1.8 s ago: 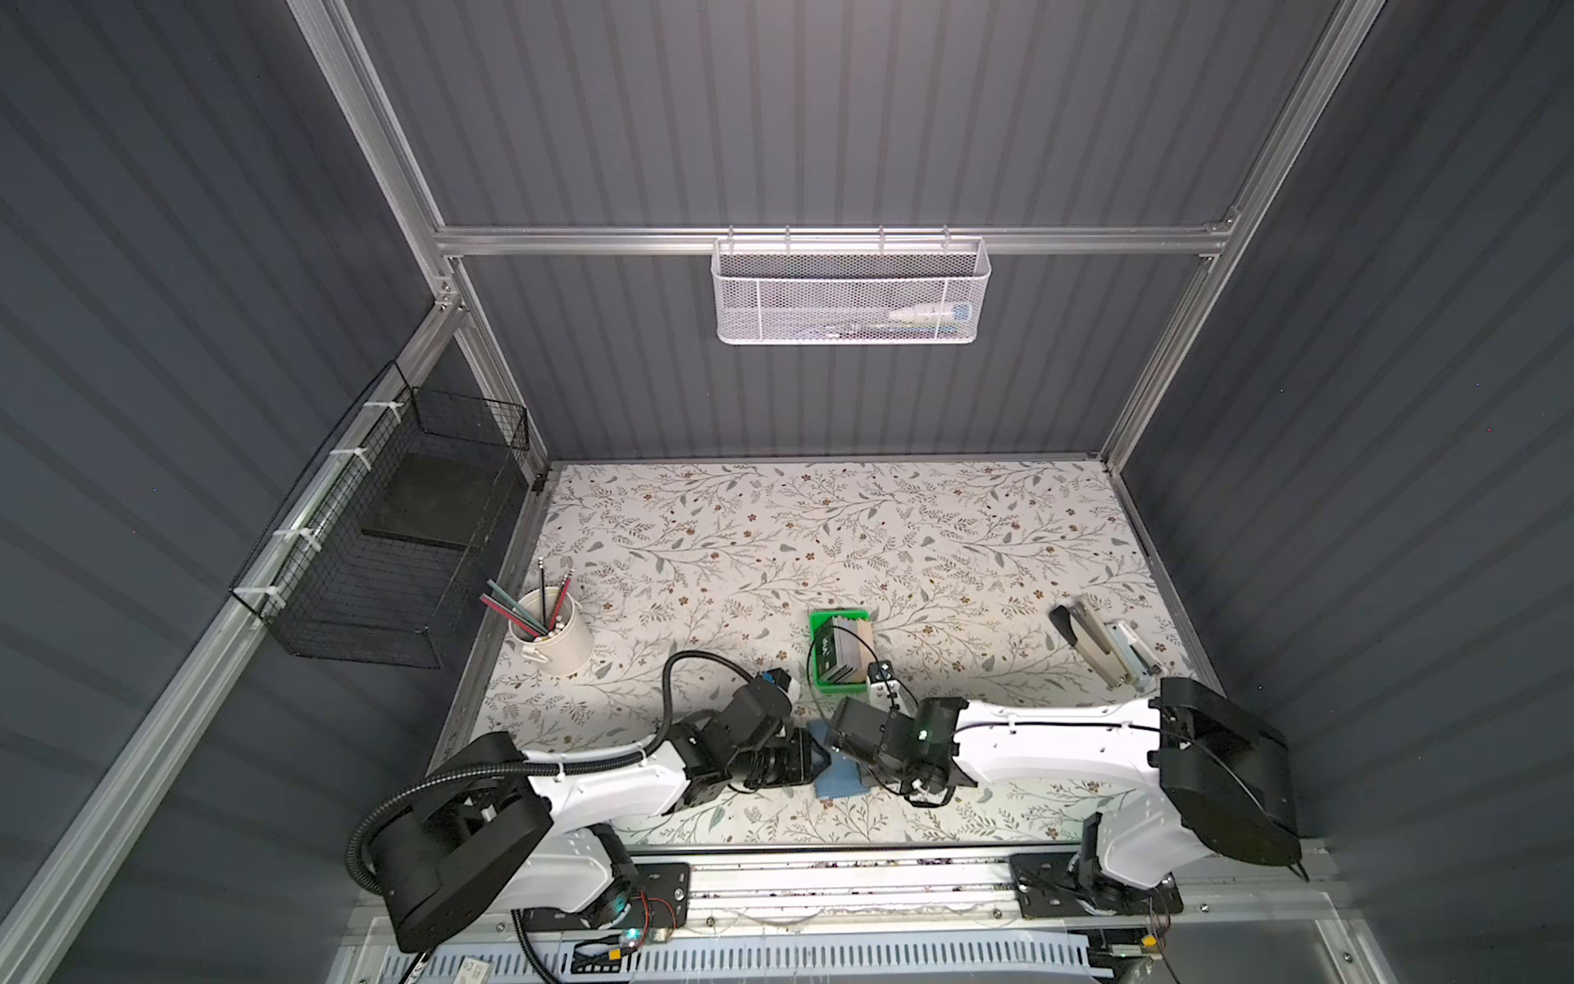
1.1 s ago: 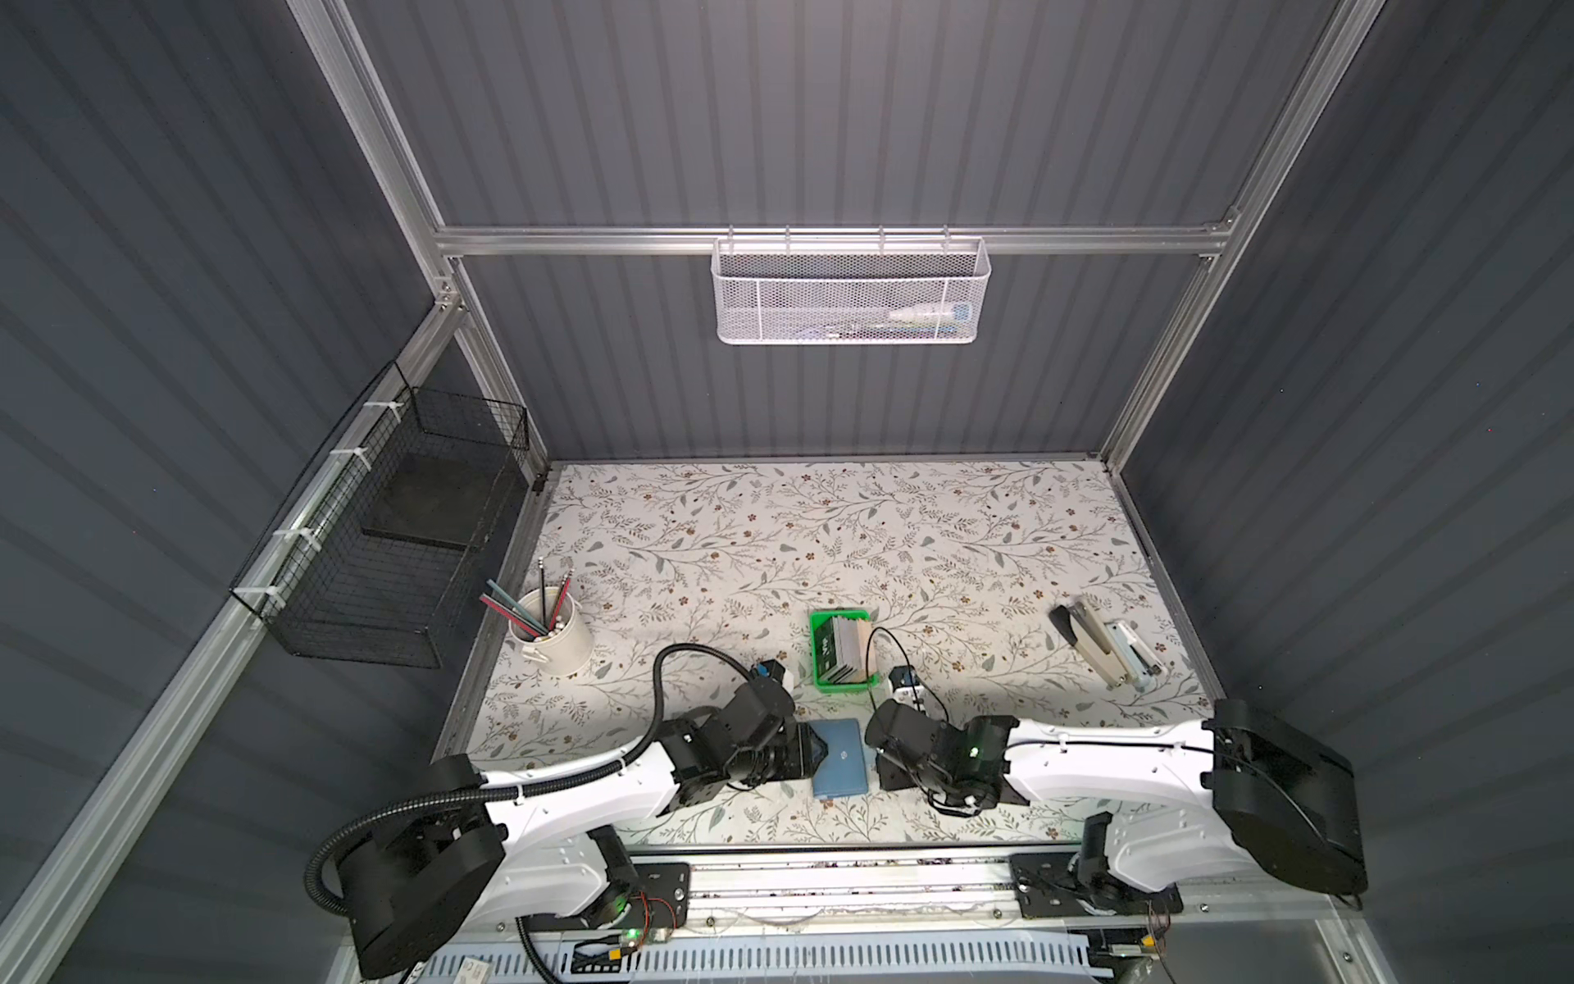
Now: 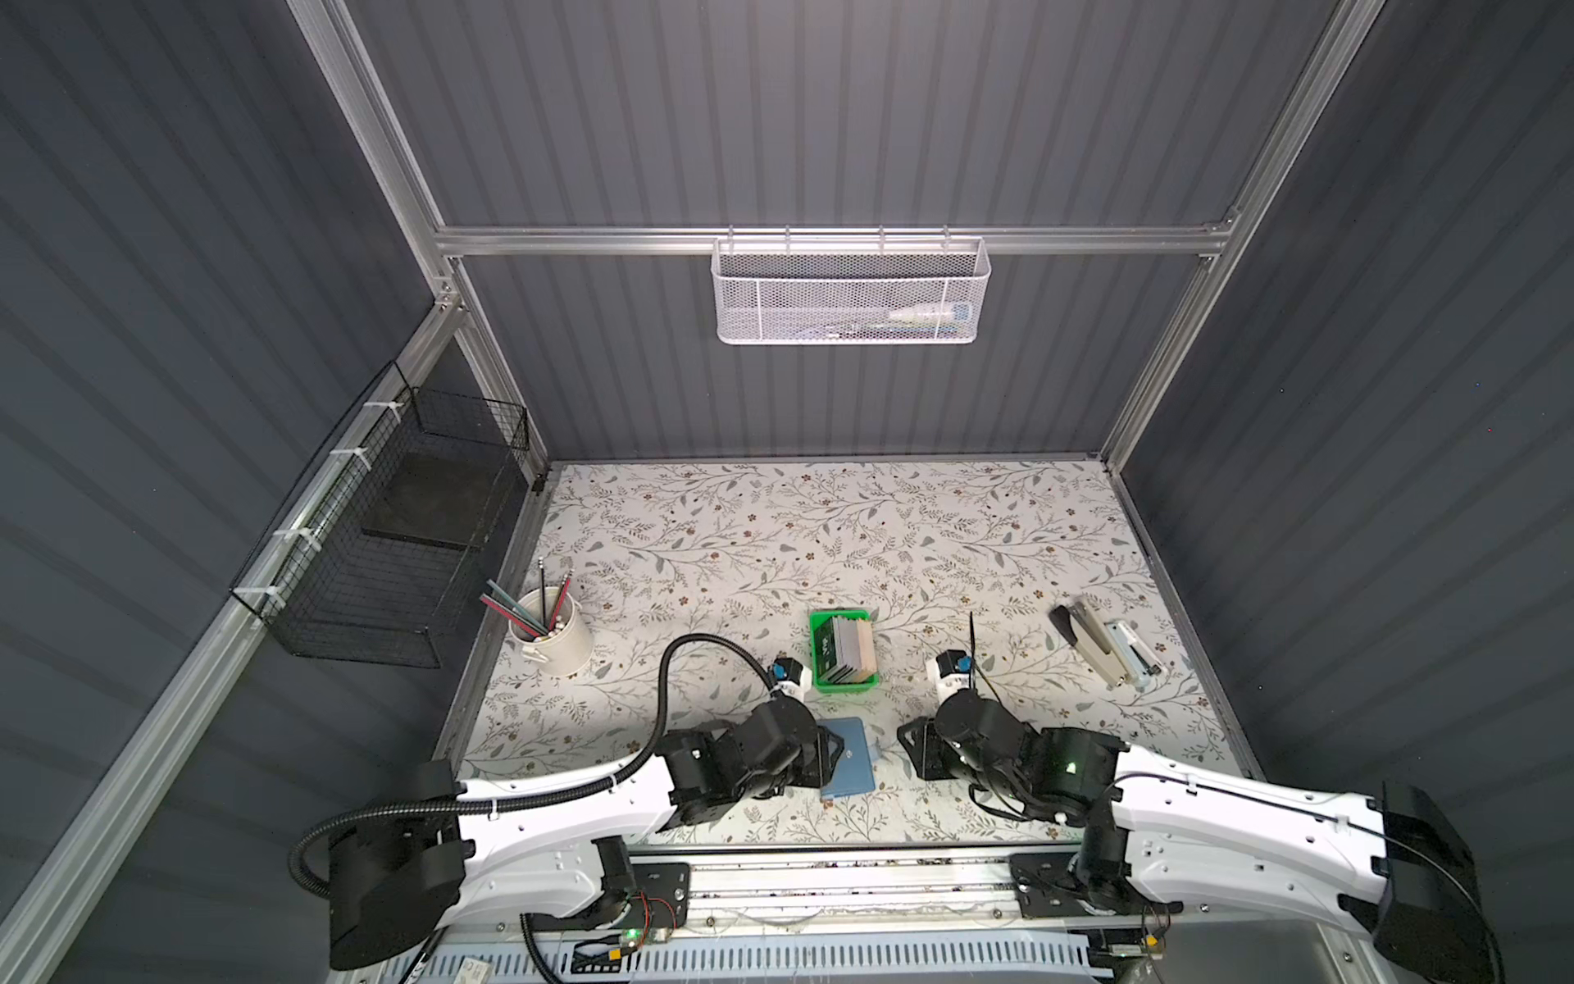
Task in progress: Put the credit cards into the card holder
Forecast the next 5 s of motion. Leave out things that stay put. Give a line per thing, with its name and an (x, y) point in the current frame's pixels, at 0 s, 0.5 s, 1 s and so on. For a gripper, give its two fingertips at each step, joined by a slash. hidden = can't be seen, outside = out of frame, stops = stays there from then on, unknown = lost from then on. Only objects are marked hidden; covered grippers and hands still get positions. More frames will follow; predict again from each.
right gripper: (915, 768)/(898, 731) (907, 766)/(888, 732) (893, 769)/(876, 740) (871, 776)/(860, 754) (863, 768)/(856, 748) (885, 768)/(878, 745) stops

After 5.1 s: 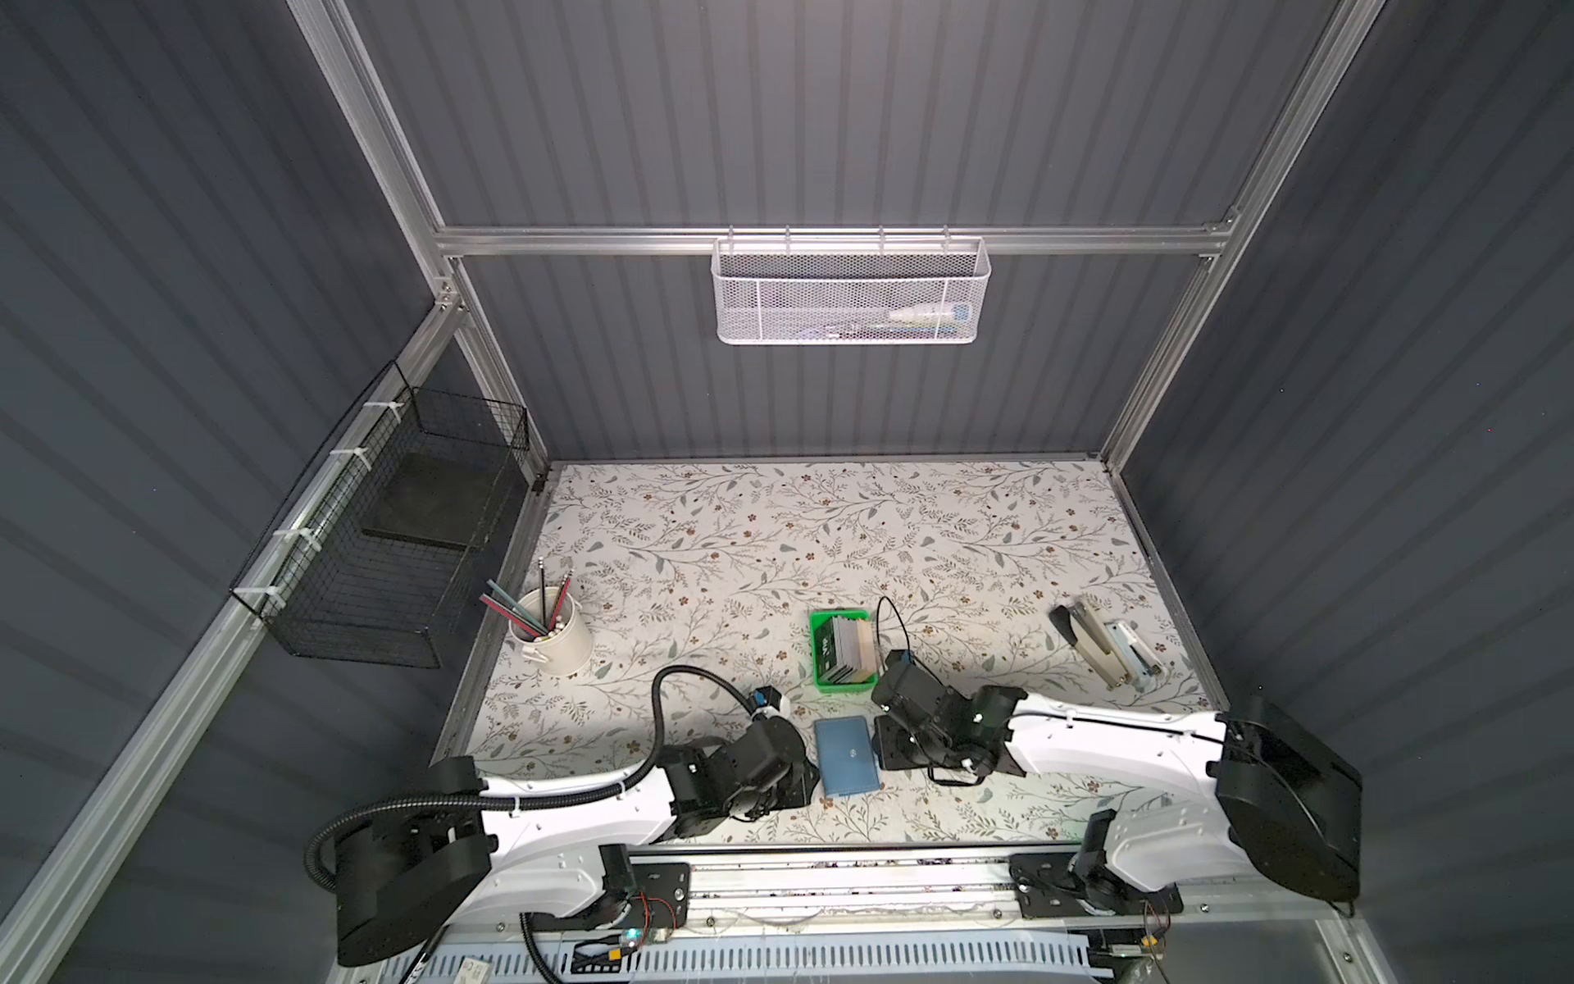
blue card holder: (846, 755) (846, 755) (846, 755) (849, 752) (851, 749) (849, 749) (840, 753) (831, 758) (830, 760) (850, 764) (882, 761)
left gripper: (812, 792)/(817, 770) (817, 792)/(820, 772) (819, 792)/(821, 772) (826, 789)/(828, 769) (826, 782)/(828, 759) (793, 765)/(800, 739) (770, 758)/(780, 731) (775, 758)/(782, 736) (781, 765)/(783, 745) (796, 760)/(800, 738) (824, 750)/(829, 730)
right gripper: (880, 765)/(876, 743) (871, 765)/(863, 747) (867, 765)/(857, 748) (862, 759)/(853, 743) (853, 755)/(841, 739) (831, 760)/(818, 745) (803, 773)/(793, 758) (784, 783)/(775, 765) (787, 786)/(777, 766) (827, 766)/(812, 739) (864, 742)/(846, 710)

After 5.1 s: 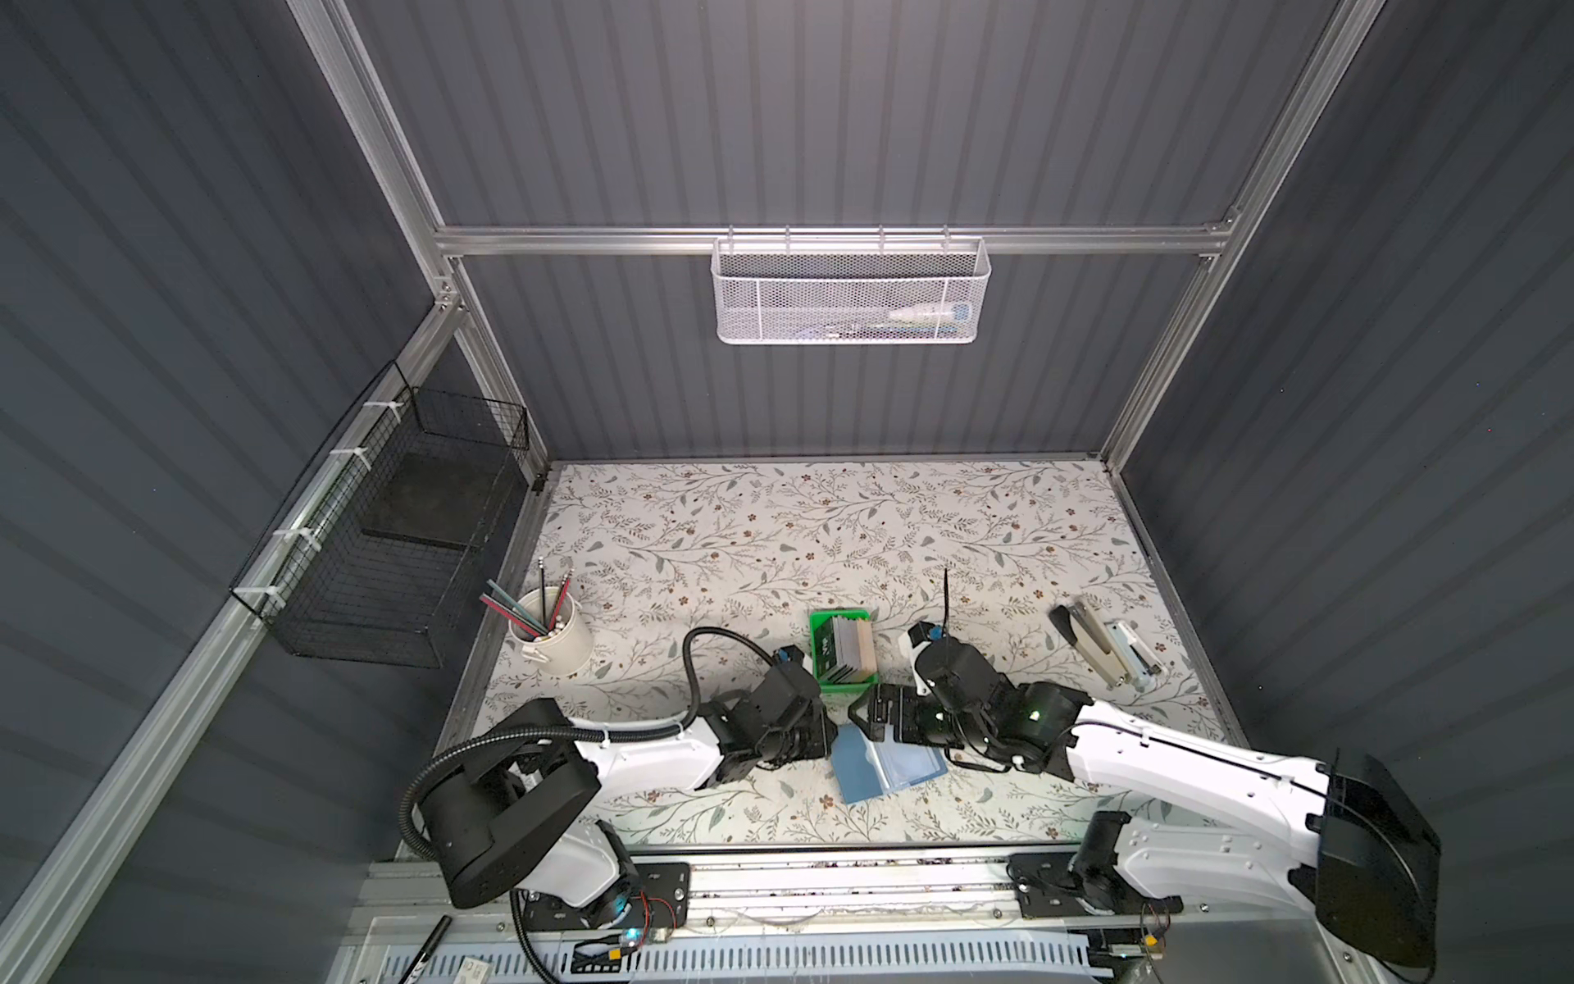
left gripper: (829, 748)/(834, 728) (841, 736)/(849, 711) (841, 738)/(851, 713) (858, 745)/(868, 721) (863, 770)/(871, 750) (858, 760)/(863, 743) (853, 755)/(858, 738) (856, 768)/(861, 750) (853, 768)/(858, 750) (841, 775)/(846, 755) (841, 775)/(846, 755)
right gripper: (868, 738)/(851, 706) (885, 723)/(871, 694) (893, 728)/(876, 694) (890, 738)/(873, 708) (920, 763)/(910, 736) (920, 770)/(912, 745) (910, 760)/(895, 733) (908, 755)/(895, 728) (915, 763)/(910, 738) stops

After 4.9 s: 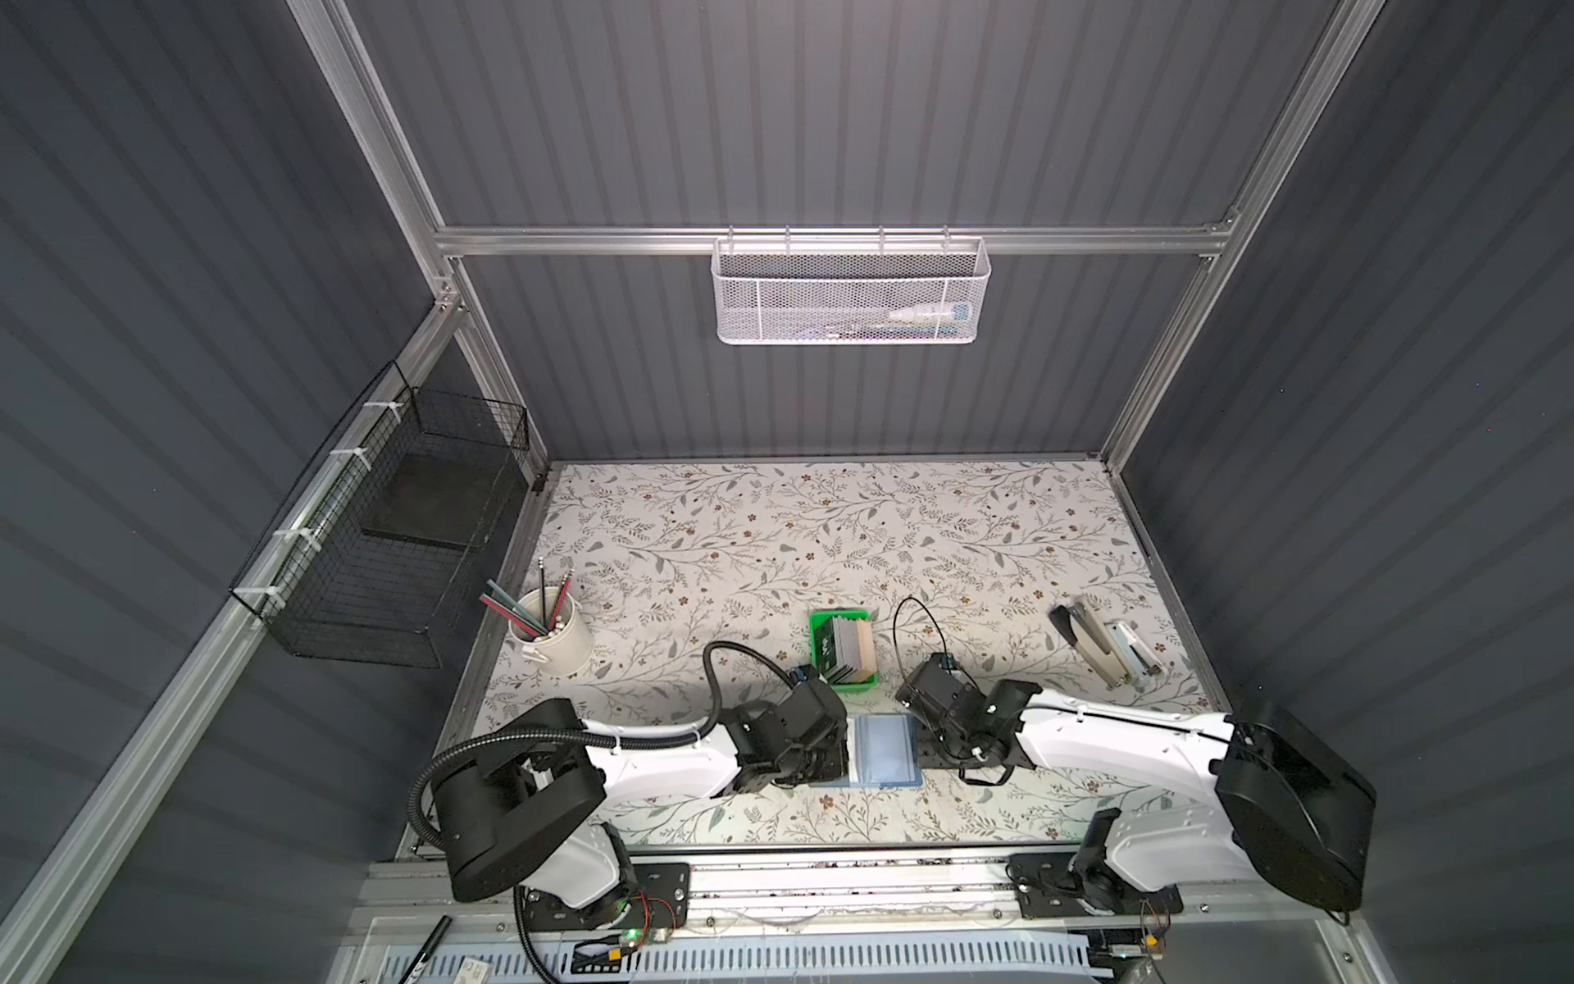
left gripper: (841, 775)/(846, 755) (841, 775)/(846, 755) (844, 769)/(851, 747) (846, 766)/(853, 744) (836, 738)/(848, 713) (834, 689)/(844, 667) (828, 644)/(838, 621) (820, 641)/(830, 620) (819, 648)/(829, 628) stops
right gripper: (925, 765)/(920, 740) (925, 765)/(920, 740) (923, 760)/(918, 736) (927, 762)/(922, 738) (925, 755)/(918, 728) (921, 739)/(908, 708) (902, 692)/(891, 660) (870, 664)/(862, 634) (847, 657)/(842, 628) stops

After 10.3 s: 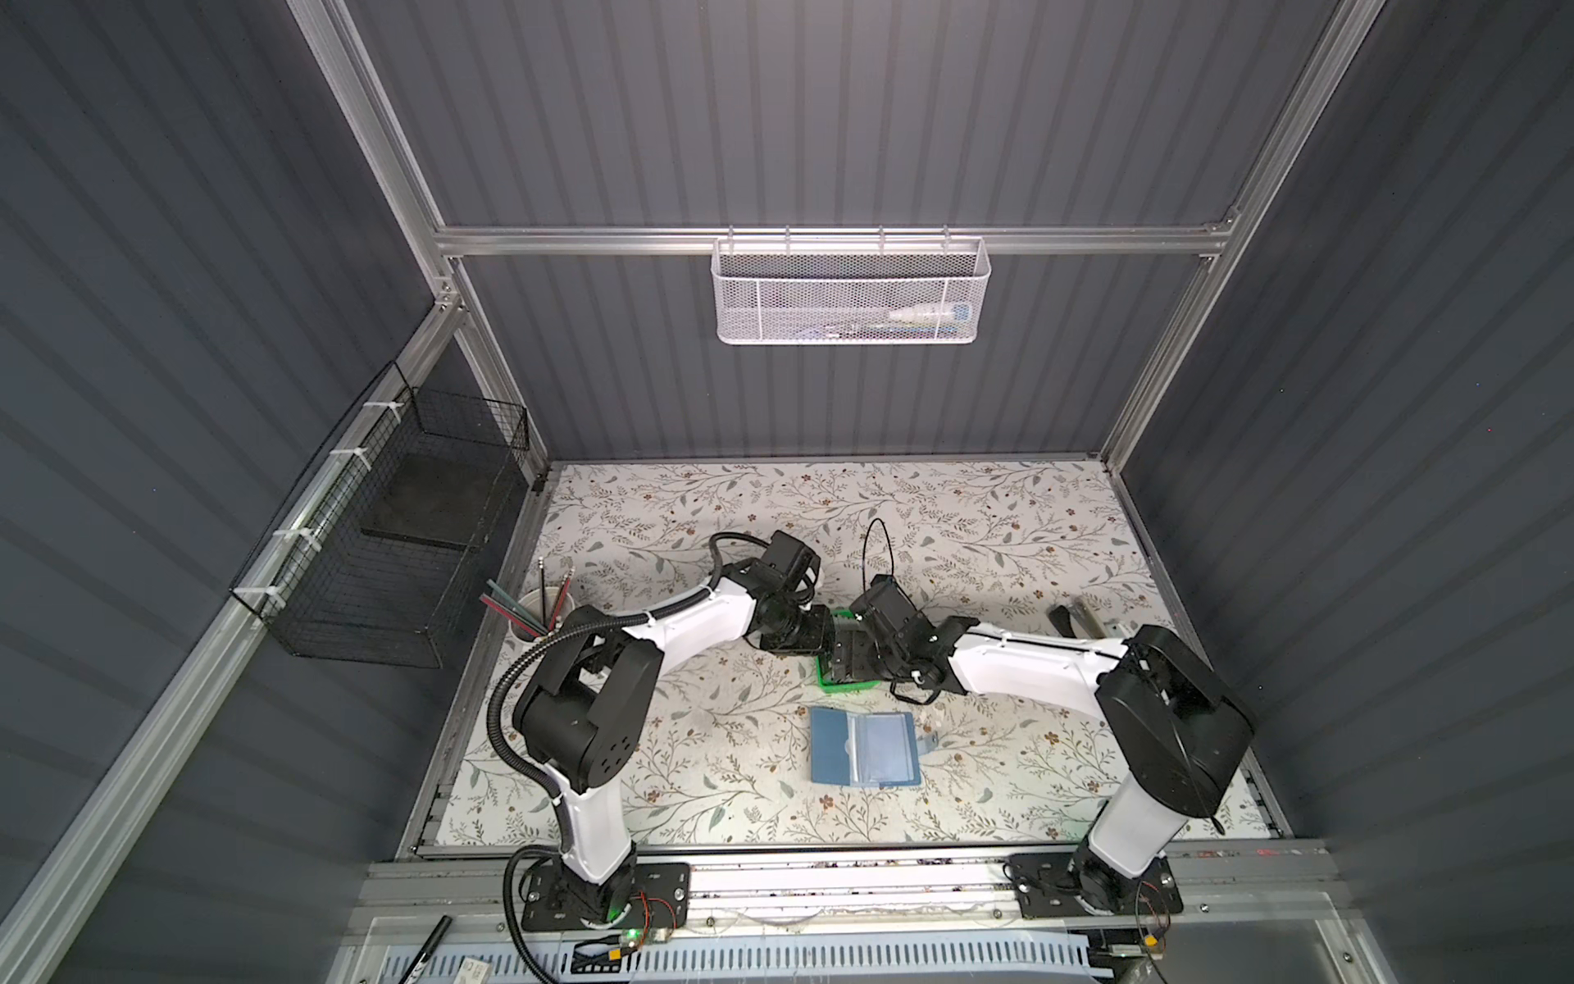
right gripper: (831, 672)/(834, 642) (834, 670)/(836, 641) (836, 668)/(839, 640) (839, 667)/(841, 640) (839, 669)/(840, 644) (839, 665)/(839, 642) (839, 645)/(839, 625) (833, 639)/(833, 619) (829, 636)/(829, 617) (830, 640)/(830, 620) (836, 647)/(836, 627)

